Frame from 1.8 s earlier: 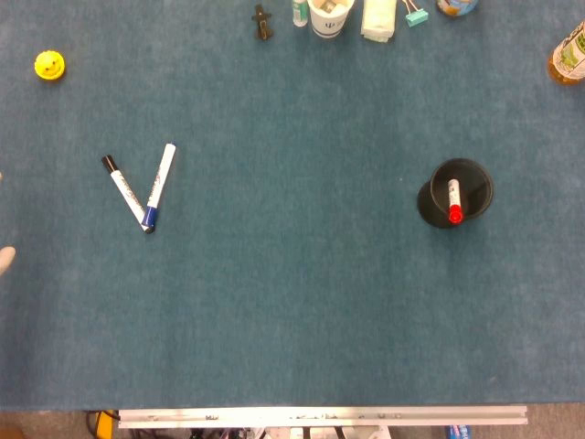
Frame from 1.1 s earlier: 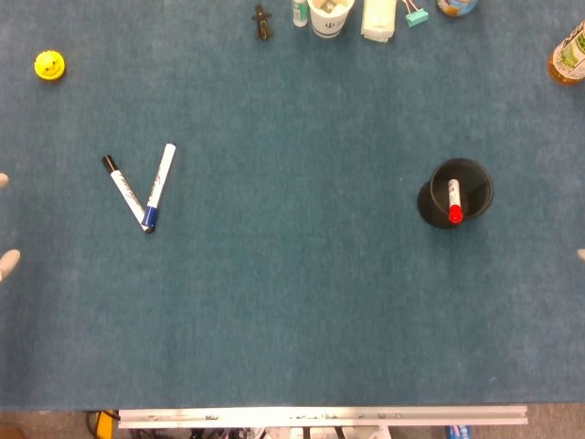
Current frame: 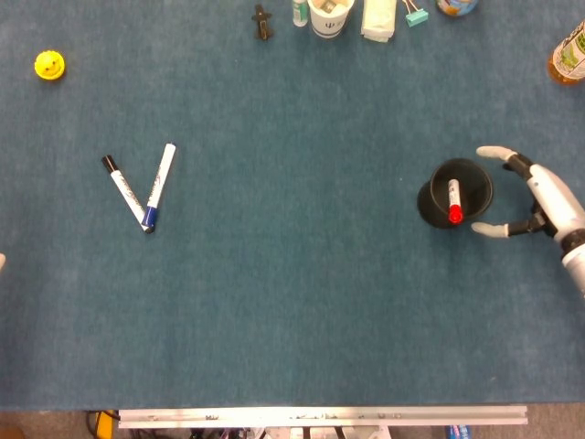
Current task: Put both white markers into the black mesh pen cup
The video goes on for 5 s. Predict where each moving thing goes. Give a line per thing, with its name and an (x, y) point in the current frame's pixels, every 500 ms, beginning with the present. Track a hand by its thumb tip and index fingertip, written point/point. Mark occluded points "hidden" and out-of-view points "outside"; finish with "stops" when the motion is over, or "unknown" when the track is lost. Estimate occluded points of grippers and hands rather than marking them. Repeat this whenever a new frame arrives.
black mesh pen cup: (455, 193) (455, 193) (448, 192) (460, 182) (484, 169) (528, 152) (555, 149) (563, 155) (568, 157) (572, 159) (576, 159)
white marker with red cap: (454, 201) (454, 201) (445, 199) (460, 190) (489, 179) (537, 166) (565, 165) (572, 170) (577, 173) (580, 173) (583, 173)
left robot hand: (3, 257)/(0, 185) (1, 259)/(0, 186) (1, 261)/(0, 187) (1, 252)/(0, 179) (12, 243)/(12, 170) (49, 237)/(57, 172) (90, 231)/(112, 185) (96, 214)/(120, 175) (117, 219)/(144, 189) (120, 223)/(148, 195) (129, 229)/(156, 202)
right robot hand: (473, 226)/(478, 151) (452, 226)/(452, 154) (441, 222)/(441, 158) (452, 215)/(453, 147) (474, 204)/(477, 132) (514, 190)/(523, 112) (540, 188)/(554, 108) (548, 194)/(563, 113) (552, 197)/(568, 115) (557, 197)/(573, 116) (560, 196)/(578, 116)

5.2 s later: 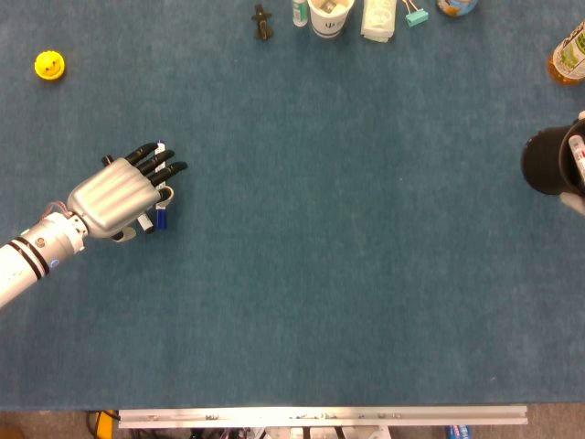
black mesh pen cup: (578, 158) (579, 158) (582, 155) (582, 155) (580, 156) (582, 156) (583, 158) (583, 158) (583, 158) (583, 158) (550, 168)
white marker with black cap: (128, 194) (128, 194) (128, 194) (128, 194) (128, 194) (127, 197) (127, 197) (128, 196) (129, 195) (128, 193) (143, 181)
white marker with red cap: (583, 173) (583, 173) (583, 165) (583, 165) (583, 165) (583, 165) (583, 166) hidden hidden hidden (551, 186)
left robot hand: (133, 231)/(160, 205) (130, 224)/(150, 202) (133, 219)/(154, 201) (126, 220)/(146, 201) (122, 222)/(142, 204) (124, 229)/(144, 209) (128, 229)/(146, 210) (135, 228)/(148, 215) (141, 225)/(150, 214) (142, 221)/(150, 210) (151, 207)/(159, 194)
right robot hand: (561, 196)/(580, 115) (562, 196)/(580, 116) (569, 193)/(583, 112) (569, 193)/(583, 112) (567, 194)/(583, 113) (569, 194)/(583, 113) (572, 196)/(583, 115) (577, 195)/(583, 115) (579, 195)/(583, 115) (577, 196)/(583, 115) (538, 208)/(547, 128)

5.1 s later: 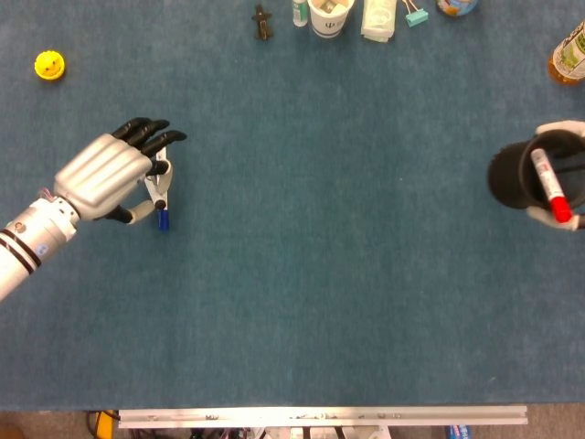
black mesh pen cup: (541, 171) (481, 177) (424, 181) (371, 184) (340, 183) (308, 183) (277, 181) (262, 181) (278, 175) (343, 155) (408, 157)
white marker with black cap: (146, 177) (164, 175) (178, 173) (190, 162) (202, 159) (216, 166) (238, 177) (251, 186) (274, 194) (339, 180) (403, 182)
white marker with red cap: (551, 186) (487, 190) (427, 193) (375, 195) (344, 193) (310, 192) (279, 191) (265, 192) (283, 184) (346, 165) (410, 169)
left robot hand: (153, 203)/(161, 190) (165, 192)/(171, 177) (175, 182)/(179, 169) (185, 171)/(189, 154) (196, 169)/(200, 152) (207, 175)/(213, 157) (230, 187)/(236, 168) (246, 195)/(252, 177) (221, 189)/(239, 104) (166, 177)/(187, 109) (142, 183)/(167, 139)
right robot hand: (528, 211)/(537, 131) (471, 216)/(469, 140) (417, 219)/(409, 146) (367, 221)/(356, 151) (337, 219)/(324, 150) (308, 219)/(291, 150) (279, 217)/(261, 148) (265, 218)/(250, 145) (277, 212)/(260, 141) (340, 194)/(323, 119) (403, 198)/(387, 121)

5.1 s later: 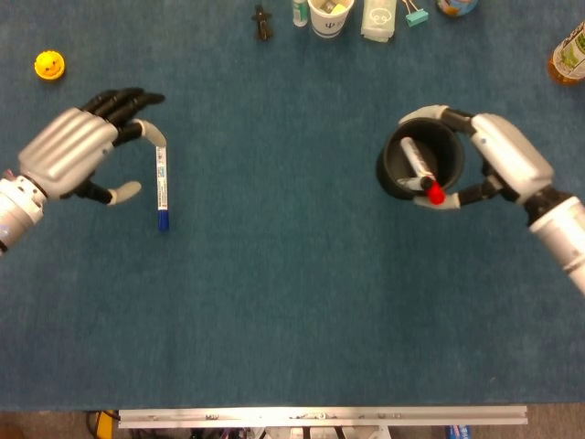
black mesh pen cup: (420, 159) (437, 163) (433, 170) (422, 175) (421, 174) (424, 172) (427, 170) stops
white marker with black cap: (415, 184) (436, 186) (434, 192) (422, 196) (421, 195) (424, 193) (427, 191) stops
white marker with blue cap: (162, 186) (162, 186) (162, 186) (162, 186) (162, 186) (162, 186) (162, 186) (162, 186) (160, 186) (157, 187) (148, 189)
white marker with red cap: (422, 171) (440, 174) (438, 181) (426, 185) (425, 184) (428, 182) (431, 180) stops
left robot hand: (139, 186)/(165, 145) (154, 211)/(184, 187) (158, 222)/(190, 208) (147, 220)/(180, 209) (144, 221)/(175, 210) (146, 223)/(175, 212) (148, 223)/(173, 213) (149, 223)/(173, 213) (150, 223)/(170, 214) (151, 225)/(165, 218) (156, 225)/(167, 217)
right robot hand: (415, 200)/(399, 123) (431, 204)/(418, 126) (428, 210)/(415, 133) (416, 213)/(403, 138) (415, 213)/(402, 138) (418, 210)/(406, 134) (421, 208)/(409, 132) stops

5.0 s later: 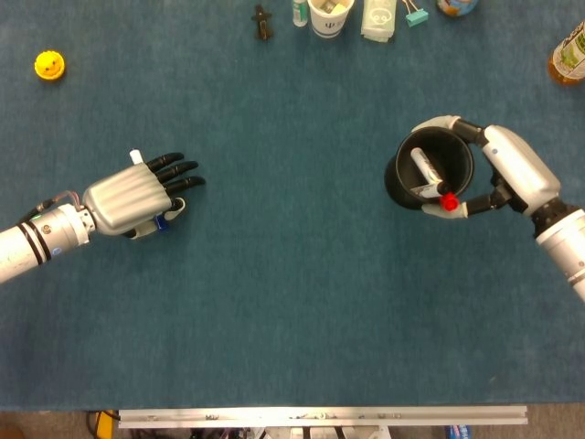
black mesh pen cup: (430, 168) (420, 173) (394, 178) (355, 181) (320, 179) (299, 175) (281, 172) (263, 175) (252, 179) (250, 179) (295, 178)
white marker with black cap: (431, 190) (422, 194) (398, 199) (362, 202) (326, 200) (304, 196) (286, 191) (267, 193) (257, 198) (259, 196) (306, 193)
white marker with blue cap: (148, 189) (162, 187) (175, 178) (180, 164) (188, 149) (194, 146) (206, 158) (226, 170) (236, 174) (250, 184) (297, 181)
white marker with red cap: (434, 179) (426, 183) (402, 187) (366, 188) (331, 185) (308, 180) (290, 178) (273, 180) (262, 184) (264, 181) (309, 178)
left robot hand: (156, 225)/(167, 217) (167, 217)/(177, 206) (175, 201)/(183, 188) (178, 180)/(184, 165) (181, 164)/(186, 146) (184, 157)/(190, 136) (196, 167)/(201, 147) (216, 177)/(222, 158) (225, 179)/(235, 151) (225, 185)/(251, 111) (192, 170)/(211, 80)
right robot hand: (423, 208)/(412, 131) (415, 211)/(403, 136) (390, 216)/(375, 142) (353, 218)/(335, 146) (319, 216)/(301, 145) (298, 210)/(280, 141) (280, 207)/(265, 138) (263, 210)/(247, 140) (252, 214)/(238, 143) (251, 214)/(236, 143) (296, 212)/(282, 143)

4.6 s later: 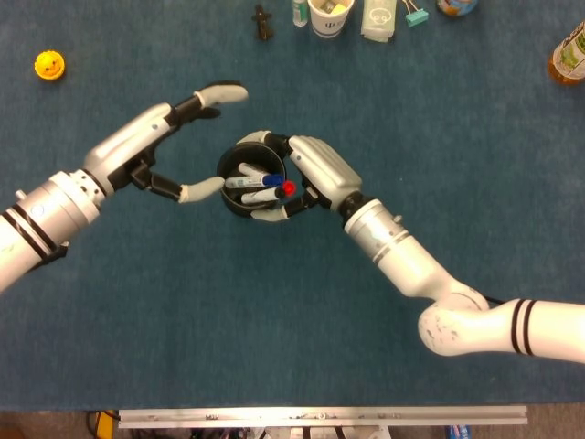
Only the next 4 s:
black mesh pen cup: (251, 180) (305, 178) (318, 187) (312, 197) (327, 193) (339, 191) (344, 196) stops
white marker with black cap: (263, 196) (317, 193) (329, 200) (323, 209) (324, 184) (325, 168) (329, 176) (338, 178) (342, 177)
white marker with blue cap: (254, 181) (308, 181) (320, 189) (314, 198) (326, 177) (335, 164) (342, 175) (350, 181) (352, 181)
white marker with red cap: (267, 178) (319, 178) (331, 186) (324, 196) (331, 195) (335, 196) (347, 203) (358, 205) (359, 205)
left robot hand: (222, 182)/(246, 94) (185, 167)/(202, 77) (177, 172)/(195, 84) (173, 178)/(193, 92) (177, 184)/(200, 107) (183, 190)/(209, 119) (186, 193)/(212, 123) (183, 190)/(210, 121) (166, 177)/(188, 106)
right robot hand: (252, 214)/(238, 143) (307, 212)/(293, 143) (320, 219)/(307, 151) (314, 228)/(300, 162) (325, 221)/(314, 145) (334, 217)/(325, 134) (337, 229)/(327, 140) (350, 235)/(341, 140) (413, 203)/(402, 117)

